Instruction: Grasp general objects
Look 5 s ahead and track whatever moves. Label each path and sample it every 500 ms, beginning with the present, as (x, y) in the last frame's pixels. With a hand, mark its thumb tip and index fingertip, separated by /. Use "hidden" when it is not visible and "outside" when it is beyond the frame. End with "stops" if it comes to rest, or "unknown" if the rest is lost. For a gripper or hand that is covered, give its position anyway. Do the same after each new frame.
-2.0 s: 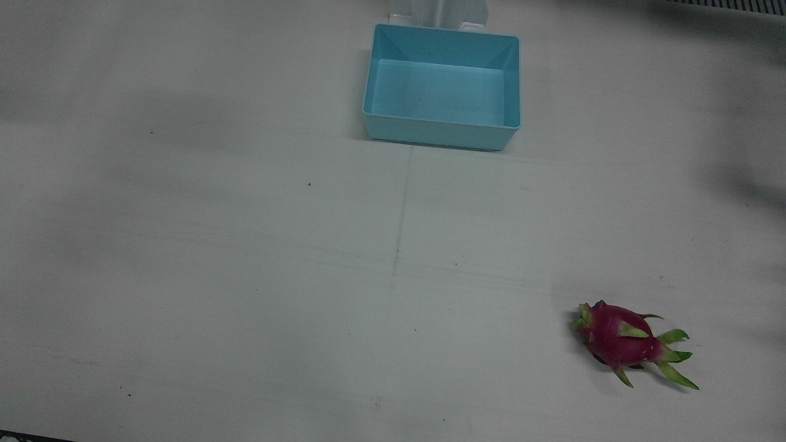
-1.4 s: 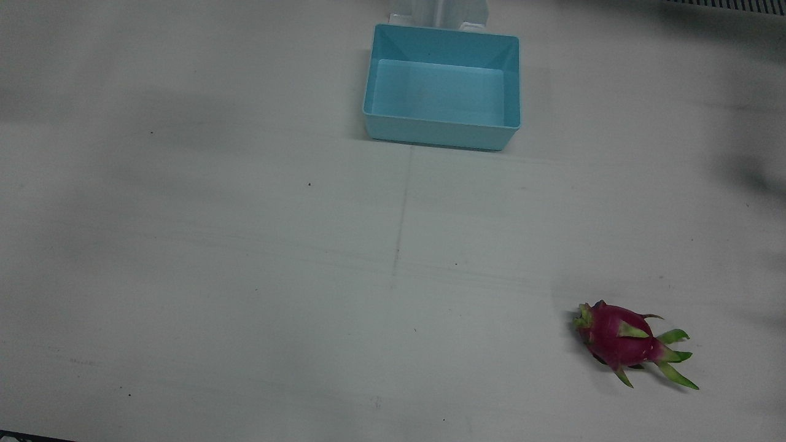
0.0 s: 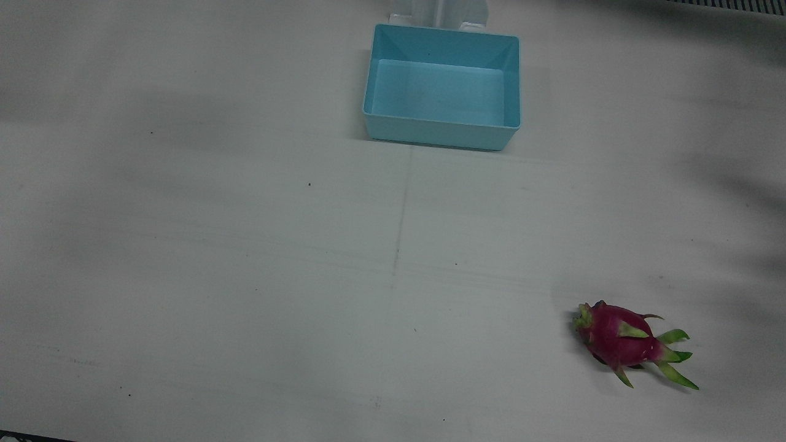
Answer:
white five-fingered robot hand: outside outside (649, 245)/(637, 354) (642, 259)/(627, 361) (635, 273)/(618, 368) (629, 278)/(611, 370) (624, 283)/(605, 373) (621, 290)/(600, 378) (616, 291)/(600, 377) (611, 285)/(606, 370) (605, 280)/(611, 363)

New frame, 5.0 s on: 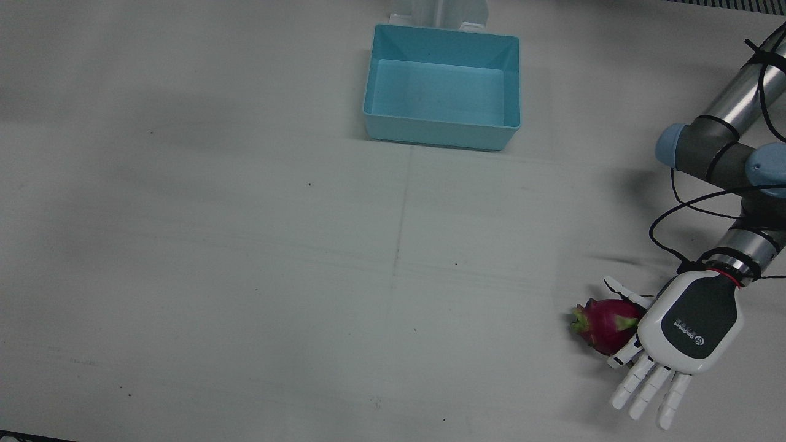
pink dragon fruit: (624, 331) (614, 321) (605, 310) (595, 258) (585, 205) (574, 155) (556, 122) (539, 91) (523, 79) (507, 67) (492, 55)
white five-fingered robot hand: (605, 280)/(612, 363) (595, 276)/(603, 352) (584, 271)/(593, 340) (578, 221)/(578, 288) (572, 168)/(562, 234) (566, 119)/(545, 183) (552, 88)/(525, 147) (539, 59)/(506, 113) (524, 46)/(489, 102) (510, 33)/(473, 91) (496, 20)/(458, 81)

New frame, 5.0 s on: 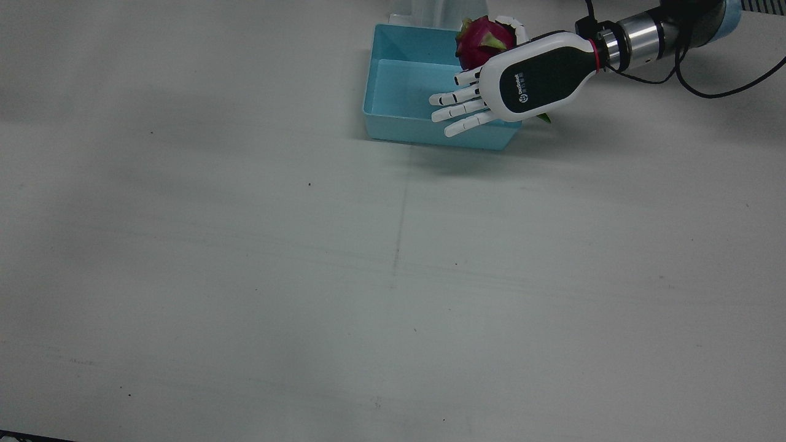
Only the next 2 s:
pink dragon fruit: (493, 55) (485, 49) (481, 45) (478, 42) (476, 39)
white five-fingered robot hand: (496, 21)/(458, 81) (489, 14)/(450, 77) (492, 9)/(447, 72) (498, 4)/(445, 67) (502, 1)/(443, 64)

